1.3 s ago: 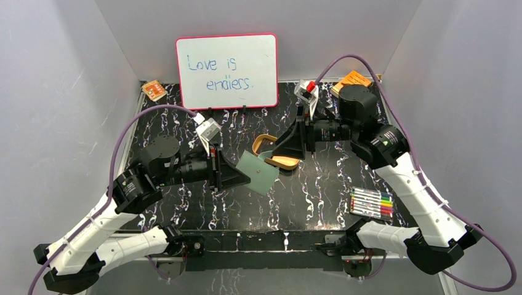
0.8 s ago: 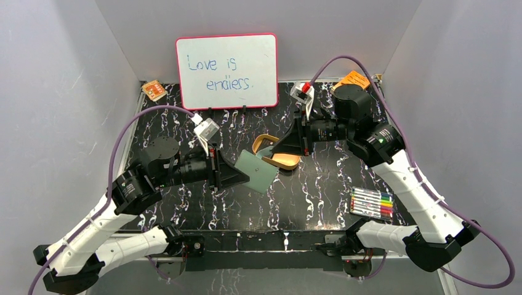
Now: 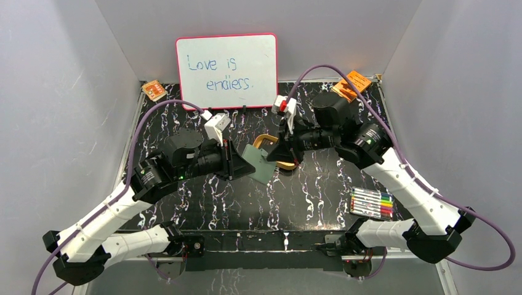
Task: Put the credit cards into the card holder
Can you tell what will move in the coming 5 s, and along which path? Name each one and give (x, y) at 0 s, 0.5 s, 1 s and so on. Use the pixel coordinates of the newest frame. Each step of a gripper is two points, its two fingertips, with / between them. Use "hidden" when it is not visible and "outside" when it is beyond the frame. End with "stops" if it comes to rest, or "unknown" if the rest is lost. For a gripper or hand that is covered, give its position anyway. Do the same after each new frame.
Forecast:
green card holder: (259, 164) (258, 163) (257, 163) (257, 164) (256, 164) (255, 166) (254, 168) (253, 169) stops
robot's right gripper: (267, 158)/(267, 158) (265, 158)/(265, 158) (263, 158)/(263, 158) (262, 159)/(262, 159) (261, 160)/(261, 160) (258, 163)/(258, 163) (257, 164)/(257, 164) (257, 166)/(257, 166) (257, 167)/(257, 167) (256, 169)/(256, 169) (257, 171)/(257, 171)

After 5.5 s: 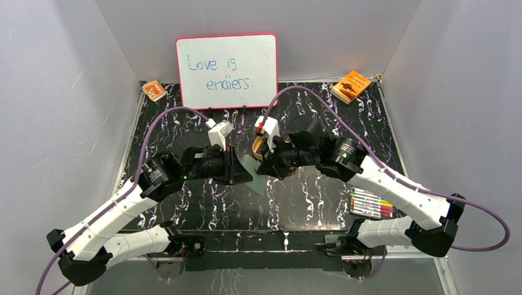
green card holder: (254, 174) (252, 178) (251, 180) (243, 181) (234, 182) (231, 183) (234, 183) (232, 175) (230, 159) (231, 152) (234, 154)
robot's left gripper: (252, 177)/(253, 177) (250, 179)/(252, 180) (250, 183)/(251, 183) (249, 177)/(250, 177) (229, 181)/(229, 182) (229, 189)/(229, 192) (229, 184)/(229, 187) (229, 175)/(229, 190) (230, 163)/(230, 180) (240, 148)/(239, 159) (239, 154)/(239, 156)
robot's right gripper: (256, 172)/(256, 172) (254, 176)/(254, 176) (253, 179)/(253, 179) (249, 193)/(254, 179) (270, 180)/(277, 156) (247, 191)/(248, 168) (248, 190)/(249, 174) (245, 184)/(245, 183) (243, 164)/(243, 161) (245, 157)/(245, 153) (246, 156)/(247, 152)

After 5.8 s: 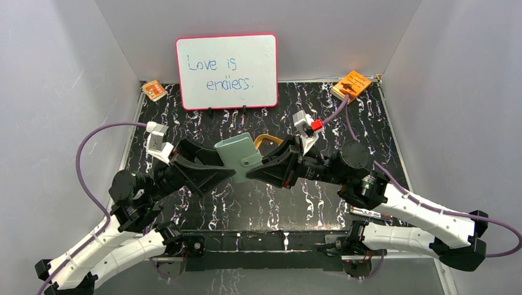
green card holder: (240, 157) (244, 156) (245, 156) (245, 154) (245, 155) (243, 156) (243, 156) (242, 157) (239, 160) (235, 167) (231, 174)
robot's left gripper: (236, 155)/(235, 167) (238, 153)/(236, 166) (242, 156)/(241, 163) (242, 160)/(242, 161) (242, 160)/(242, 161) (240, 160)/(240, 161) (240, 162)/(240, 163) (240, 164)/(240, 166) (237, 158)/(238, 159) (227, 162)/(228, 162) (232, 180)/(233, 180)
robot's right gripper: (248, 171)/(248, 166) (250, 170)/(250, 165) (250, 169)/(250, 165) (250, 168)/(250, 164) (249, 176)/(250, 163) (249, 178)/(250, 165) (250, 169)/(250, 166) (248, 171)/(248, 168) (249, 175)/(253, 160) (275, 161)/(297, 155) (285, 170)/(310, 167)

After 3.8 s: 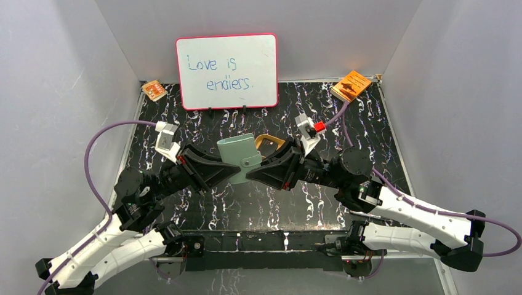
green card holder: (241, 158) (237, 165) (233, 172) (230, 172) (234, 165) (242, 167) (243, 170) (242, 173) stops
robot's left gripper: (240, 163)/(240, 165) (233, 156)/(233, 157) (229, 174)/(230, 174) (232, 175)/(233, 174) (240, 163)/(241, 163) (243, 171)/(244, 171) (243, 173)/(244, 172) (239, 177)/(243, 175) (235, 180)/(241, 177) stops
robot's right gripper: (248, 172)/(248, 167) (258, 167)/(270, 156) (277, 165)/(302, 162) (292, 174)/(318, 172) (289, 183)/(313, 179) (286, 183)/(311, 177) (286, 183)/(310, 177) (283, 183)/(307, 176) stops

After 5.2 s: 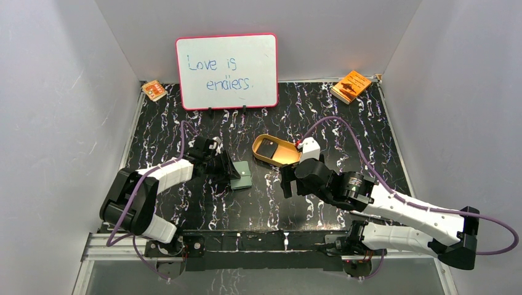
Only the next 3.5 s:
robot's left gripper: (232, 180)/(239, 177) (228, 181)/(236, 178) (219, 182)/(229, 179) (226, 181)/(230, 180) (207, 171)/(221, 163) (197, 150)/(216, 139) (181, 90)/(203, 80) (181, 80)/(206, 76)
robot's right gripper: (282, 184)/(305, 176) (281, 184)/(305, 177) (281, 184)/(305, 177) (281, 185)/(304, 178) (278, 175)/(302, 172) (289, 116)/(317, 118) (335, 48)/(374, 53) (334, 84)/(368, 74)

